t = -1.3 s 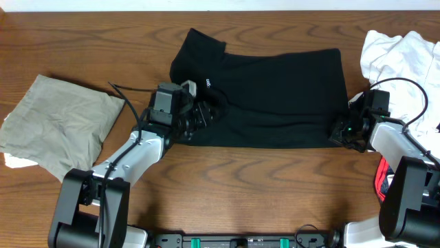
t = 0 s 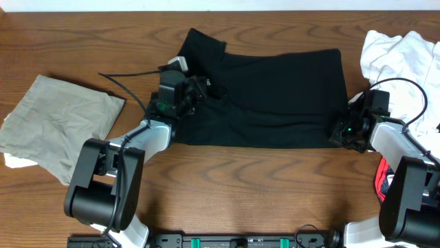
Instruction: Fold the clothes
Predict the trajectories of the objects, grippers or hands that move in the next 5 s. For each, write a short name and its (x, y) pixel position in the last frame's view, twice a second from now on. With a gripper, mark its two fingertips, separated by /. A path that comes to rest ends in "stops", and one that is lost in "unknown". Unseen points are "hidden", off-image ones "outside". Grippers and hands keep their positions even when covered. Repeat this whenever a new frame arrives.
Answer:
black T-shirt: (256, 97) (256, 97) (256, 97) (252, 101) (239, 117) (238, 124) (236, 131) (235, 137) stops
robot's left gripper: (202, 79)/(204, 78) (197, 100)/(199, 100) (180, 110)/(183, 109) (175, 118)/(178, 118) (163, 145)/(165, 145) (161, 151)/(167, 149) (156, 164)/(161, 162) (135, 107)/(157, 101) (143, 72)/(161, 65) (150, 79)/(167, 75) (162, 84)/(165, 84)
robot's right gripper: (334, 137)/(334, 137) (334, 138)/(334, 138) (334, 135)/(335, 135) (334, 132)/(336, 132) (332, 141)/(332, 141) (333, 157)/(333, 157) (334, 156)/(334, 156) (345, 87)/(361, 90) (315, 93)/(335, 94) stops

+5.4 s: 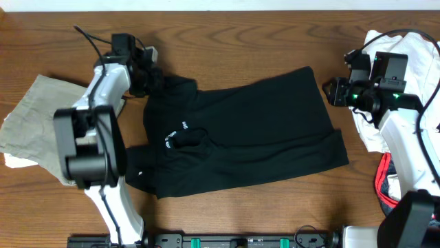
black T-shirt: (235, 137) (234, 136) (234, 135) (234, 135) (234, 135) (234, 135) (233, 135) (233, 136) (235, 141) (234, 147) (235, 152)
robot's left gripper: (162, 86)/(162, 86) (152, 68)/(153, 68) (153, 71)/(153, 71) (153, 71)/(153, 71) (153, 71)/(153, 71) (153, 71)/(153, 71) (153, 71)/(153, 71) (155, 82)/(155, 82) (163, 102)/(164, 101) (144, 122)/(145, 122) (143, 139)/(144, 139)
robot's right gripper: (324, 86)/(335, 86) (307, 81)/(329, 82) (289, 66)/(310, 66) (292, 68)/(310, 68) (296, 70)/(310, 70) (297, 71)/(306, 71) (300, 73)/(300, 73) (315, 81)/(315, 81) (334, 83)/(334, 83) (340, 105)/(340, 105) (339, 115)/(340, 115)

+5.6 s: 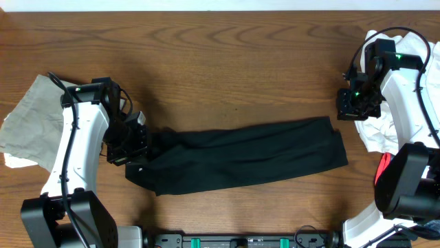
robot's left gripper: (149, 163)/(150, 163) (147, 167)/(152, 165) (145, 165)/(154, 162) (178, 145)/(181, 145) (183, 166)/(186, 165) (180, 175)/(183, 174) stops
robot's right gripper: (339, 117)/(343, 118) (337, 118)/(344, 119) (337, 118)/(343, 118) (336, 117)/(342, 118) (329, 116)/(340, 118) (318, 120)/(329, 122) (313, 132)/(322, 133) (317, 129)/(317, 129) (326, 99)/(329, 99) (319, 124)/(326, 125) (318, 123)/(325, 123)

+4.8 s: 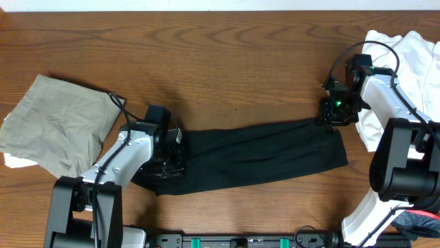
black T-shirt: (237, 157) (237, 157) (237, 157) (237, 157) (237, 157) (240, 155) (245, 150) (244, 149) (240, 153) stops
robot's right gripper: (318, 123)/(325, 124) (317, 122)/(325, 123) (313, 123)/(321, 124) (313, 122)/(323, 123) (316, 126)/(319, 126) (320, 126)/(320, 126) (329, 88)/(329, 88) (324, 100)/(324, 100) (340, 127)/(340, 127) (347, 129)/(348, 129) (345, 129)/(354, 129)

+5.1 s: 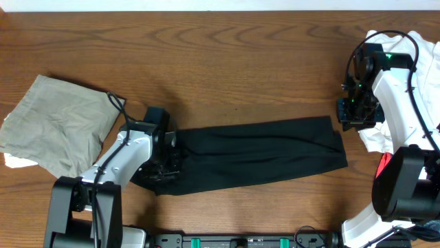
black T-shirt: (238, 156) (234, 156) (234, 156) (233, 156) (234, 154) (249, 151) (263, 148) (254, 151) (247, 152) stops
robot's left gripper: (171, 177)/(174, 177) (162, 175)/(165, 175) (162, 175)/(165, 174) (162, 175)/(165, 174) (166, 175)/(170, 174) (179, 148)/(189, 145) (176, 151)/(186, 149) (175, 152)/(186, 150) stops
robot's right gripper: (345, 129)/(355, 129) (333, 134)/(344, 135) (310, 148)/(329, 149) (309, 144)/(327, 146) (316, 140)/(316, 140) (348, 133)/(348, 133) (345, 122)/(345, 122) (298, 124)/(298, 124) (277, 126)/(277, 126) (258, 131)/(271, 131) (292, 120)/(306, 122)

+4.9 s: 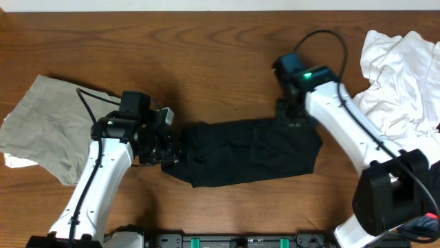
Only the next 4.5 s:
robot's right gripper: (285, 124)/(299, 125) (284, 121)/(298, 122) (275, 126)/(289, 126) (275, 125)/(289, 127) (275, 122)/(289, 127) (280, 126)/(289, 129) (288, 134)/(288, 134) (279, 145)/(279, 145) (272, 176)/(285, 175) (273, 142)/(286, 143)

